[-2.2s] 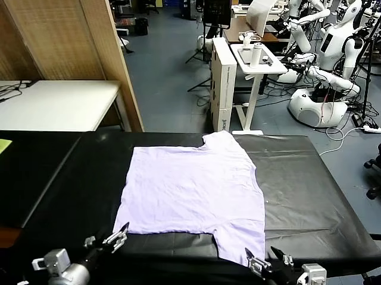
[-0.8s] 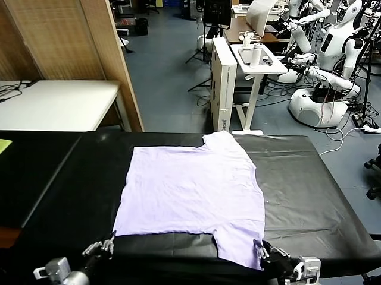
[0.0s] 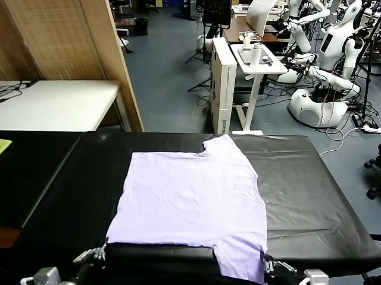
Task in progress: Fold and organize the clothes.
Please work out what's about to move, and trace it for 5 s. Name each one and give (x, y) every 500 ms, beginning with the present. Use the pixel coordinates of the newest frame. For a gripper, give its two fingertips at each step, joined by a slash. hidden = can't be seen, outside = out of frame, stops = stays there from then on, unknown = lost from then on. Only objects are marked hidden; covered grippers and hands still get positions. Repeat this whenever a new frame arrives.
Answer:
lavender t-shirt: (195, 204) (195, 196) (192, 182) (191, 180) (190, 179) (190, 179) (190, 182) (189, 190) (188, 198) (187, 203) (187, 204)
robot's left gripper: (107, 236)/(109, 235) (108, 209)/(110, 209) (112, 192)/(115, 191) (116, 188)/(118, 187) (110, 189)/(122, 185) (103, 194)/(124, 188) (105, 204)/(126, 198) (116, 204)/(119, 203) (108, 221)/(111, 221) (97, 232)/(108, 230) (93, 209)/(118, 206)
robot's right gripper: (259, 243)/(257, 243) (256, 206)/(254, 206) (252, 182)/(250, 182) (243, 181)/(241, 181) (257, 181)/(237, 183) (262, 198)/(240, 204) (259, 204)/(240, 209) (254, 210)/(252, 210) (258, 228)/(256, 229) (270, 229)/(245, 237) (268, 190)/(244, 195)

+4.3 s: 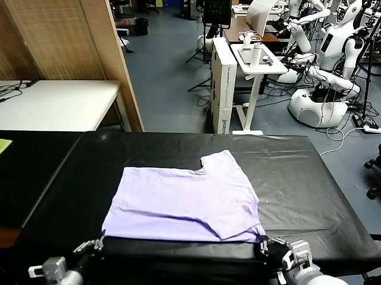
lavender t-shirt: (188, 202) (187, 203) (187, 204) (186, 205) (186, 205) (186, 205) (186, 205) (185, 204) (183, 205) (180, 209) (178, 212)
robot's left gripper: (104, 230)/(107, 230) (88, 224)/(115, 222) (106, 183)/(127, 179) (111, 165)/(130, 161) (114, 168)/(132, 164) (117, 172)/(135, 169) (124, 170)/(136, 168) (128, 166)/(130, 166) (123, 165)/(125, 165) (117, 169)/(119, 169) (112, 181)/(114, 181)
robot's right gripper: (263, 231)/(249, 235) (268, 212)/(243, 219) (263, 168)/(242, 171) (250, 155)/(231, 158) (243, 155)/(225, 157) (239, 158)/(224, 160) (234, 160)/(229, 161) (232, 157)/(230, 157) (237, 158)/(235, 158) (246, 179)/(244, 179) (246, 196)/(244, 197)

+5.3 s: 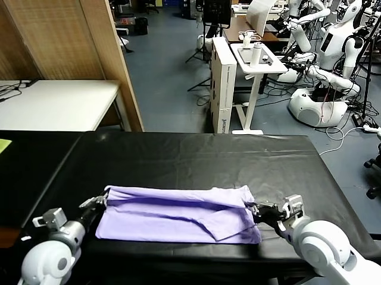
lavender t-shirt: (177, 216) (178, 217) (179, 217) (171, 220) (171, 220) (171, 220) (171, 220) (171, 220) (177, 211) (178, 207) (178, 207)
robot's left gripper: (109, 189)/(111, 189) (108, 199)/(110, 198) (80, 215)/(104, 206) (73, 232)/(98, 220) (74, 225)/(99, 214) (91, 193)/(114, 189) (93, 201)/(115, 196) (105, 200)/(108, 200) (113, 190)/(115, 189) (110, 181)/(118, 180) (100, 195)/(120, 191)
robot's right gripper: (246, 204)/(244, 205) (245, 211)/(243, 212) (245, 212)/(239, 215) (252, 202)/(231, 210) (252, 191)/(231, 197) (246, 185)/(226, 189) (240, 186)/(220, 189) (234, 189)/(229, 190) (239, 178)/(237, 178) (244, 177)/(231, 179) (258, 177)/(237, 180)

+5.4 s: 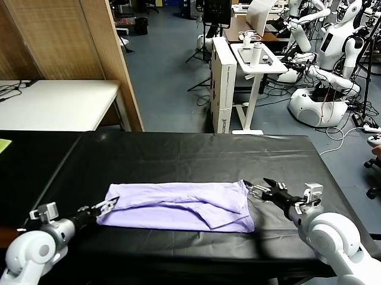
lavender t-shirt: (178, 207) (178, 207) (178, 207) (163, 206) (144, 204) (145, 203) (157, 202) (162, 203) stops
robot's left gripper: (103, 201)/(121, 196) (108, 203)/(125, 198) (115, 203)/(125, 199) (108, 199)/(111, 198) (71, 185)/(74, 185) (126, 189)/(129, 189) (164, 185)/(166, 185) (177, 192)/(180, 192) (183, 196)/(186, 196) (180, 200)/(197, 199) (147, 190)/(169, 188)
robot's right gripper: (264, 177)/(243, 178) (262, 178)/(241, 179) (260, 178)/(239, 180) (260, 178)/(239, 180) (256, 181)/(234, 183) (262, 187)/(240, 189) (266, 192)/(244, 194) (262, 193)/(241, 194) (261, 194)/(239, 195) (247, 189)/(226, 193) (217, 179)/(198, 184)

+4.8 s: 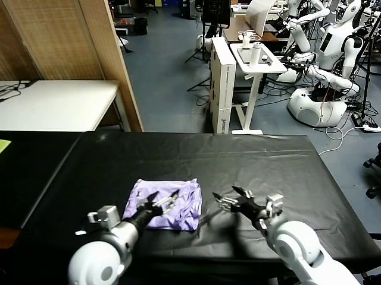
lavender t-shirt: (163, 205) (165, 205) (169, 203) (171, 202) (171, 202) (171, 202) (166, 202) (153, 201) (86, 192) (90, 186) (108, 192)
robot's left gripper: (163, 192)/(184, 190) (140, 193)/(163, 190) (135, 196)/(158, 193) (131, 192)/(154, 189) (135, 190)/(154, 185) (136, 196)/(152, 189) (140, 196)/(151, 190) (129, 191)/(131, 190) (65, 175)/(69, 175) (86, 171)/(90, 171) (159, 186)/(163, 187)
robot's right gripper: (231, 184)/(211, 190) (210, 180)/(191, 185) (198, 186)/(196, 187) (205, 180)/(195, 184) (223, 176)/(204, 183) (228, 180)/(208, 186) (227, 182)/(207, 188) (229, 184)/(209, 190) (224, 187)/(204, 192) (225, 190)/(205, 195) (228, 191)/(207, 196)

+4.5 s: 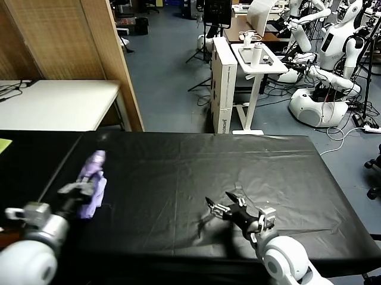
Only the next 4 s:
lavender t-shirt: (90, 186) (108, 192) (126, 198) (144, 204) (157, 199) (172, 194) stops
robot's left gripper: (86, 171)/(90, 171) (159, 186)/(163, 187) (157, 188)/(180, 189) (140, 186)/(164, 186) (137, 186)/(161, 185) (132, 185)/(156, 184) (117, 183)/(142, 182) (97, 204)/(125, 204) (97, 218)/(125, 217)
robot's right gripper: (225, 190)/(205, 195) (228, 191)/(207, 196) (213, 195)/(193, 198) (191, 203)/(172, 205) (188, 197)/(186, 197) (215, 183)/(201, 187) (243, 169)/(221, 176) (276, 173)/(249, 180) (298, 192)/(267, 195)

